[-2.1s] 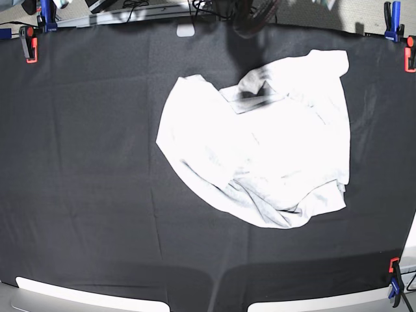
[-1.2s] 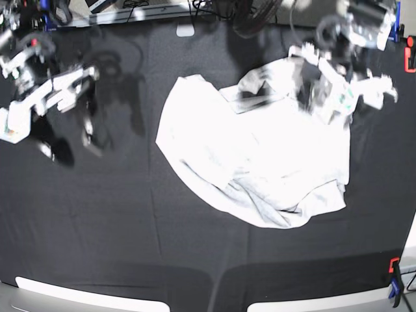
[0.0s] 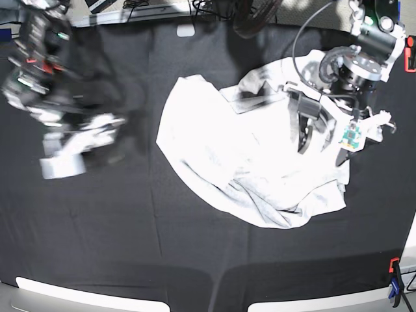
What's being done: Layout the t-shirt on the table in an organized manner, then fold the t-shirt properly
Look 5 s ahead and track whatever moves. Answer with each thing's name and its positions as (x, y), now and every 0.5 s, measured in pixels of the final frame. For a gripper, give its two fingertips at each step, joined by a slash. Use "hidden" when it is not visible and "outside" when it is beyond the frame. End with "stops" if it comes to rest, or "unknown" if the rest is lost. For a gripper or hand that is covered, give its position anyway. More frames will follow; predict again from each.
light grey t-shirt: (263, 144) (263, 144) (263, 144) (263, 144) (263, 144) (263, 147) (243, 158) (223, 180) (212, 190) stops
robot's left gripper: (340, 165)/(309, 155) (340, 165)/(309, 155) (340, 165)/(309, 155) (340, 165)/(309, 155) (340, 164)/(309, 154) (340, 162)/(309, 152) (331, 160)/(300, 151) stops
robot's right gripper: (139, 158)/(116, 165) (231, 157)/(210, 173) (253, 181)/(228, 192) (237, 166)/(214, 178) (224, 185)/(222, 186) (181, 201)/(179, 202) (144, 250)/(142, 252) (113, 295)/(109, 298) (138, 271)/(121, 281) (254, 226)/(237, 240) (251, 193)/(233, 204)

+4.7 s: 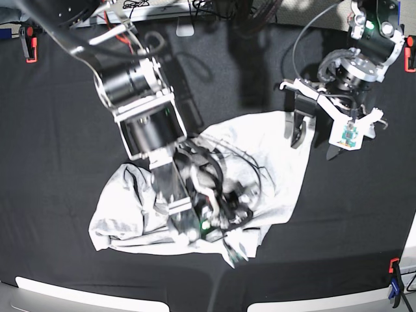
light grey t-shirt: (209, 192) (209, 192) (208, 191) (203, 188) (198, 185) (164, 160) (145, 145) (144, 143) (144, 143) (144, 143) (156, 142)
robot's left gripper: (331, 158)/(300, 148) (331, 158)/(300, 148) (331, 158)/(300, 148) (330, 157)/(300, 148) (330, 158)/(300, 148) (324, 151)/(294, 142) (301, 139)/(277, 128) (286, 170)/(267, 164) (254, 186)/(240, 189) (219, 176)/(209, 178) (258, 158)/(257, 158)
robot's right gripper: (249, 213)/(231, 225) (252, 195)/(235, 205) (245, 192)/(245, 192) (236, 199)/(236, 199) (89, 159)/(89, 159) (1, 135)/(1, 135) outside outside outside outside (8, 132)/outside

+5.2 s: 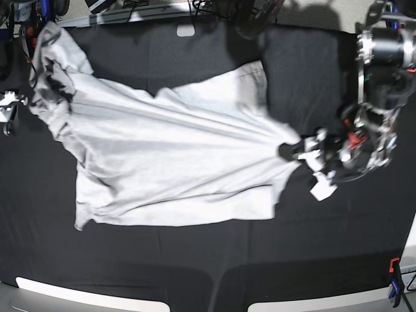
light grey t-shirt: (164, 142) (207, 133) (207, 133) (206, 133) (201, 134) (196, 135) (194, 132) (195, 129) (195, 128) (197, 126) (199, 124)
robot's left gripper: (287, 147)/(287, 147) (340, 123)/(340, 123) (334, 121)/(334, 121) (333, 121)/(333, 121) (333, 120)/(333, 120) (333, 120)/(332, 121) (329, 111)/(329, 111) (326, 96)/(324, 96) (332, 83)/(326, 82) (369, 100)/(362, 99) (330, 166)/(320, 157)
robot's right gripper: (16, 136)/outside (89, 162)/(67, 171) (172, 182)/(153, 196) (155, 182)/(139, 194) (130, 202)/(130, 202) (59, 266)/(59, 266) (49, 244)/(49, 244) (53, 229)/(36, 238) (53, 230)/(36, 238) (53, 229)/(36, 238) (55, 224)/(38, 233)

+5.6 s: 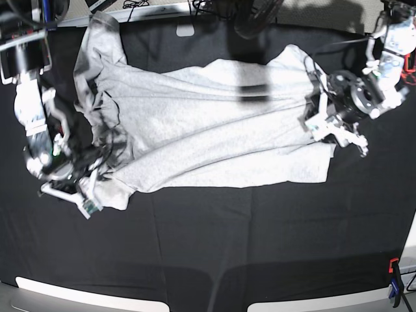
light grey t-shirt: (200, 122) (200, 122) (200, 122) (200, 122) (202, 123) (204, 123) (204, 123) (202, 117) (201, 101) stops
robot's left gripper: (319, 141)/(310, 126) (333, 151)/(321, 136) (335, 152)/(324, 138) (332, 162)/(321, 148) (339, 172)/(331, 163) (324, 190)/(324, 190) (313, 137)/(304, 132) (300, 76)/(292, 70) (294, 67)/(285, 60) (338, 146)/(321, 136) (356, 133)/(345, 132)
robot's right gripper: (101, 178)/(84, 189) (116, 163)/(99, 176) stops

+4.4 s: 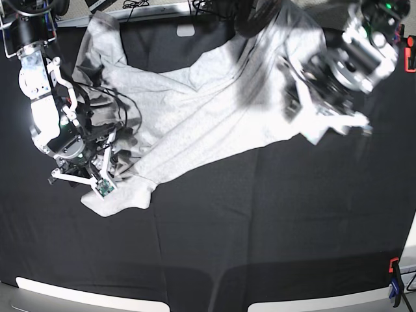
light grey t-shirt: (201, 101) (201, 101) (201, 101) (201, 101) (201, 101) (201, 101) (203, 110) (208, 124) (212, 139) (214, 149) (209, 160)
robot's left gripper: (317, 135)/(300, 123) (362, 142)/(349, 140) (356, 122)/(346, 122) (330, 119)/(322, 119) (328, 120)/(328, 120) (328, 120)/(328, 120) (328, 133)/(328, 133) (333, 183)/(333, 183) (362, 214)/(362, 214) (370, 251)/(369, 251) (343, 254)/(342, 254)
robot's right gripper: (117, 162)/(100, 176) (116, 162)/(100, 176) (117, 162)/(100, 176) (117, 162)/(100, 176) (83, 198)/(65, 206) (98, 205)/(82, 206) (94, 212)/(94, 212) (71, 253)/(70, 253) (30, 248)/(30, 248) (75, 251)/(75, 251) (80, 283)/(79, 283)

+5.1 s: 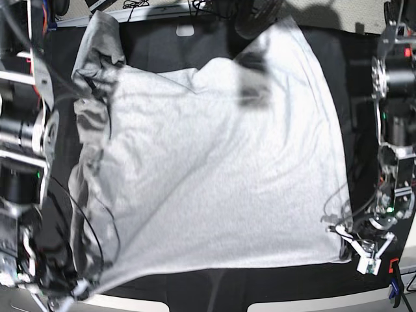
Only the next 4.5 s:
light grey t-shirt: (208, 162) (204, 176) (204, 177) (205, 170) (205, 165) stops
robot's left gripper: (346, 256)/(346, 256) (350, 274)/(349, 274) (345, 273)/(345, 273) (344, 275)/(344, 275) (349, 285)/(342, 284) (367, 282)/(350, 282) (324, 271)/(308, 269) (300, 208)/(280, 197) (277, 141)/(257, 130) (277, 140)/(257, 129)
robot's right gripper: (82, 292)/(82, 292) outside outside outside (90, 301)/(70, 300) (90, 297)/(70, 297) (114, 282)/(96, 285) (96, 193)/(79, 204) (98, 119)/(77, 127) (99, 117)/(78, 123)

